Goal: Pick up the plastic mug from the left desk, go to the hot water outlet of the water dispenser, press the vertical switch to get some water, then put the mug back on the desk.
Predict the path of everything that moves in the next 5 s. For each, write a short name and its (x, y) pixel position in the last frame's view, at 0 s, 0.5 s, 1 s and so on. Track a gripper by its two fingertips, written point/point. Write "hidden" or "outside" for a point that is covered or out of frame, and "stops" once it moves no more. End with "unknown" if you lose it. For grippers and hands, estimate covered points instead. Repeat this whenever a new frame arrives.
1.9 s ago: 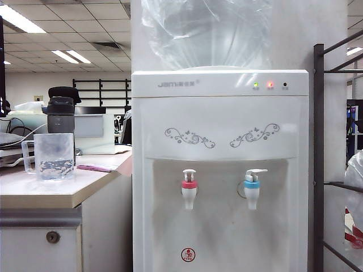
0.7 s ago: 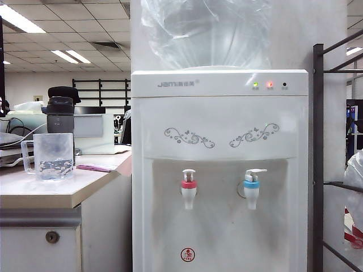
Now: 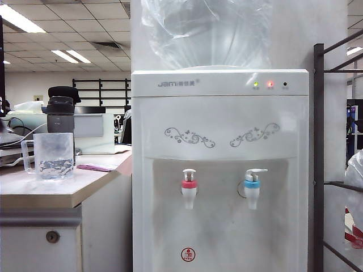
clear plastic mug: (51, 156) (51, 156) (51, 156) (47, 156) (57, 124) (111, 96) (151, 127) (150, 184) (159, 218) (170, 218) (178, 232)
robot's left gripper: outside/(6, 129) outside/(31, 149) outside/(35, 149) (22, 147)/(24, 147) (32, 128)/(34, 127) (91, 99)/(94, 98) (122, 130)/(124, 129) (117, 167)/(119, 167) (127, 213)/(130, 212) (138, 200)/(141, 200) (149, 221)/(152, 221)
robot's right gripper: outside outside/(171, 8) outside/(171, 19) outside/(172, 22) outside (254, 6)/(254, 6) outside (271, 38)/(271, 38) (251, 36)/(251, 36) (242, 44)/(242, 44) (229, 63)/(229, 63)

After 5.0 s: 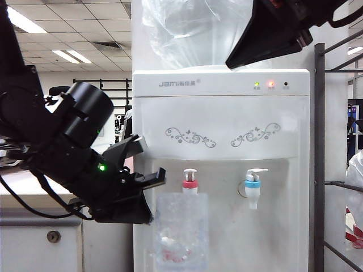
clear plastic mug: (178, 233) (182, 242) (180, 240) (179, 256) (184, 254) (188, 251) (200, 245) (202, 242) (196, 242) (190, 243) (194, 241)
robot's left gripper: (149, 221)/(152, 221) (150, 232)/(152, 231) (148, 228)/(151, 227) (143, 250)/(146, 250) (150, 243)/(153, 243) (149, 240)/(152, 240) (163, 235)/(166, 234) (161, 229)/(164, 229) (144, 228)/(148, 227) (151, 225)/(154, 225) (154, 222)/(157, 222)
robot's right gripper: (229, 63)/(229, 63) (228, 63)/(228, 63) (227, 62)/(227, 62) (226, 61)/(226, 61) (226, 61)/(226, 61) (226, 61)/(226, 61) (226, 61)/(226, 61) (226, 61)/(226, 61) (226, 61)/(226, 61) (223, 74)/(223, 74) (203, 133)/(203, 133)

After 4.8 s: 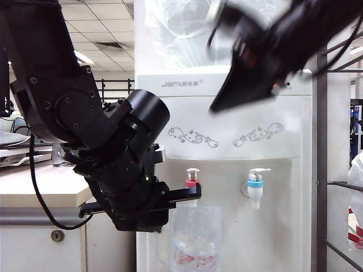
robot's right gripper: (211, 112)/(211, 112) (199, 141)/(199, 141) (189, 153)/(190, 153) (201, 171)/(201, 171) (197, 160)/(197, 160) (190, 170)/(190, 170) (191, 174)/(191, 174) (195, 182)/(195, 182) stops

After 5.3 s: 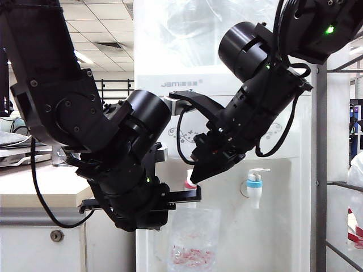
clear plastic mug: (192, 241) (192, 241) (192, 241) (192, 241) (192, 241) (192, 241) (192, 241) (197, 242) (207, 245) (223, 247) (237, 225)
robot's left gripper: (152, 219)/(155, 219) (152, 219)/(155, 219) (152, 219)/(155, 219) (152, 219)/(155, 219) (152, 219)/(155, 219) (152, 219)/(155, 219) (152, 219)/(155, 218) (159, 221)/(162, 221) (174, 226)/(178, 226) (190, 252)/(193, 252) (198, 206)/(201, 206)
robot's right gripper: (194, 181)/(194, 181) (194, 181)/(194, 181) (194, 181)/(194, 181) (194, 181)/(194, 181) (199, 126)/(199, 126) (231, 34)/(231, 34) (270, 10)/(270, 10) (278, 1)/(279, 1) (280, 2)/(280, 2) outside outside

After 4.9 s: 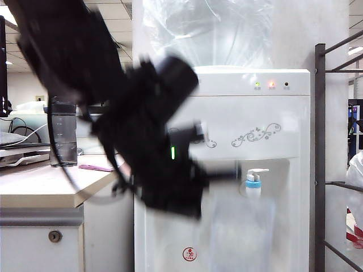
clear plastic mug: (238, 238) (230, 172) (200, 100) (146, 40) (64, 76) (54, 138) (53, 153) (52, 157) stops
robot's left gripper: (197, 219)/(200, 219) (192, 155)/(196, 155) (168, 82)/(172, 81) (103, 20)/(106, 20) (27, 55)/(30, 55) (26, 132)/(29, 132) (10, 158)/(29, 155) (5, 134)/(18, 132) outside outside outside

